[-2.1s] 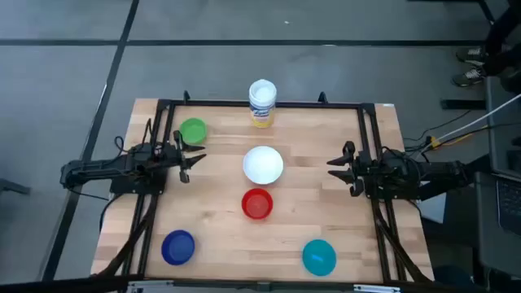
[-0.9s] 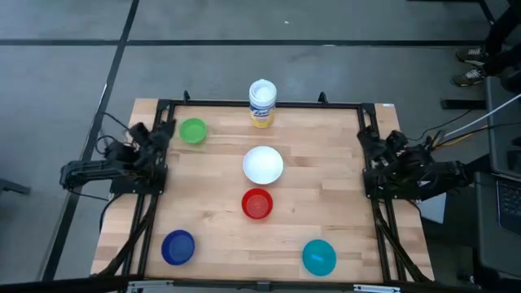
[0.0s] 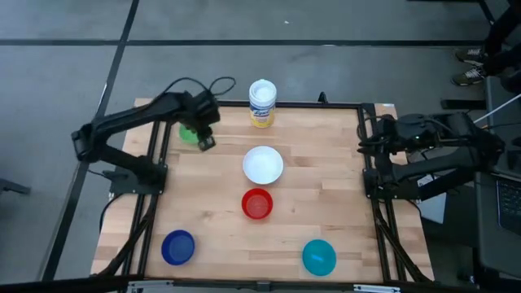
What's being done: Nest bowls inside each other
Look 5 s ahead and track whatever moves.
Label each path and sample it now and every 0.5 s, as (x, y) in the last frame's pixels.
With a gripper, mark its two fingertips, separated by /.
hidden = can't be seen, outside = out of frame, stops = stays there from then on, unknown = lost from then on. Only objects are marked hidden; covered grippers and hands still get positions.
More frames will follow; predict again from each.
green bowl: (193, 131) (193, 131) (193, 131) (193, 132) (193, 132) hidden (252, 150) (259, 157) (261, 159) (261, 162) (265, 163)
robot's left gripper: (210, 130)/(211, 133) (203, 126)/(206, 128) (205, 130)/(208, 133) (204, 131)/(207, 134) (200, 143)/(202, 144) (233, 149)/(233, 149) (258, 166)/(258, 166) (265, 167)/(265, 167) (267, 172)/(267, 172) (266, 172)/(266, 172) (269, 175)/(270, 176)
robot's right gripper: (359, 151)/(360, 146) (371, 156)/(371, 149) (370, 156)/(371, 150) (369, 155)/(369, 149) (367, 156)/(367, 150) (366, 153)/(367, 147) stops

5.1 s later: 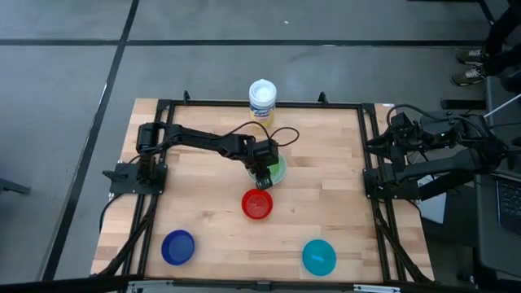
dark blue bowl: (177, 247) (177, 247) (177, 247) (177, 247) (177, 247) (177, 247) (181, 246) (195, 228) (215, 170) (179, 156) (177, 151)
robot's left gripper: (269, 175)/(270, 177) (270, 174)/(271, 177) (248, 171)/(248, 175) (212, 194)/(212, 197) (174, 219)/(174, 223) (182, 230)/(182, 236) (185, 230)/(185, 237) (198, 218)/(198, 218) (219, 147)/(219, 147) (200, 137)/(200, 137) (190, 146)/(190, 146)
robot's right gripper: (365, 150)/(366, 144) (365, 151)/(366, 145) (366, 154)/(365, 148) (370, 152)/(365, 144) (374, 147)/(368, 139) (371, 145)/(365, 137) (372, 143)/(366, 136) (368, 144)/(362, 136) (368, 144)/(362, 135) (368, 145)/(362, 136) (372, 142)/(366, 133)

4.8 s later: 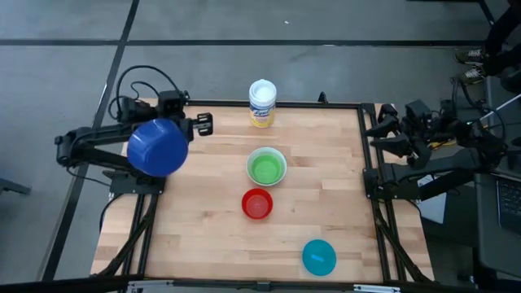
dark blue bowl: (158, 147) (206, 158) (246, 166) (254, 165) (261, 164) (265, 163) stops
robot's left gripper: (186, 141)/(186, 141) (228, 158)/(228, 158) (250, 152)/(250, 152) (254, 158)/(254, 158) (266, 153)/(266, 153) (269, 152)/(269, 152) (269, 153)/(269, 153) (269, 156)/(269, 156) (267, 157)/(267, 157) (268, 156)/(268, 156) (271, 154)/(271, 156)

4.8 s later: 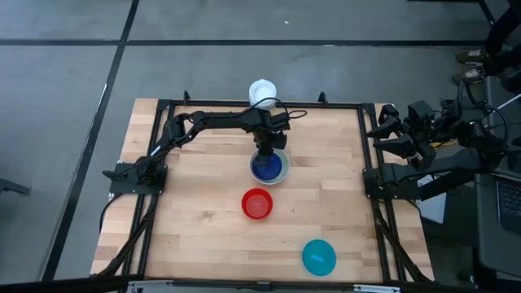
robot's left gripper: (270, 156)/(270, 156) (272, 152)/(271, 157) (277, 145)/(276, 152) (285, 130)/(285, 136) (259, 82)/(259, 89) (228, 139)/(228, 144) (235, 190)/(236, 193) (246, 189)/(248, 191) (247, 192)/(249, 193) stops
robot's right gripper: (374, 145)/(367, 135) (374, 145)/(367, 136) (374, 146)/(368, 136) (380, 150)/(371, 140) (401, 144)/(392, 131) (407, 142)/(397, 130) (390, 141)/(380, 130) (394, 160)/(382, 148) (402, 167)/(388, 156) stops

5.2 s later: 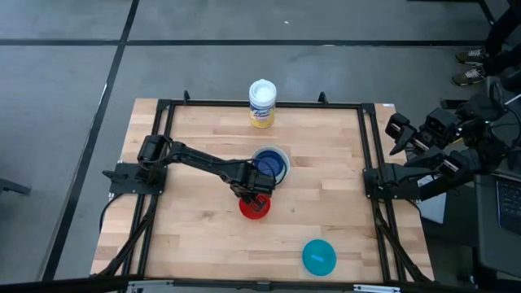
red bowl: (255, 203) (254, 203) (254, 203) (254, 203) (253, 204) (256, 208) (271, 189) (271, 151) (266, 152) (269, 162) (270, 163)
robot's left gripper: (244, 192)/(248, 196) (243, 188)/(247, 192) (243, 189)/(247, 193) (241, 193)/(244, 196) (245, 195)/(245, 195) (246, 197)/(246, 197) (263, 186)/(263, 186) (261, 144)/(261, 144) (254, 148)/(254, 148) (258, 156)/(258, 156) (258, 153)/(258, 153)

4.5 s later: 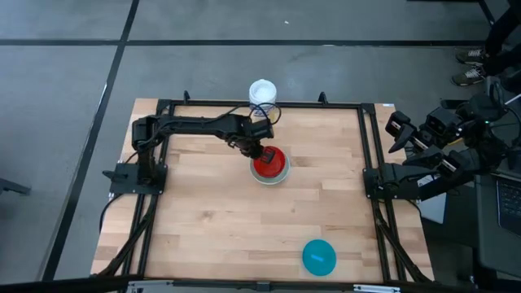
robot's left gripper: (258, 156)/(258, 156) (258, 153)/(258, 153) (259, 156)/(259, 156) (259, 159)/(259, 159) (260, 157)/(264, 159) (262, 147)/(267, 150) (274, 153)/(278, 157) (269, 154)/(272, 162) (200, 140)/(201, 143) (205, 155)/(206, 157) (205, 159)/(205, 161)
robot's right gripper: (403, 163)/(390, 152) (403, 163)/(390, 152) (403, 163)/(390, 152) (403, 163)/(390, 152) (403, 163)/(390, 152) (403, 163)/(390, 152) (387, 168)/(376, 159) (351, 226)/(345, 221) (324, 229)/(322, 221) (325, 252)/(325, 244) (314, 247)/(315, 237)

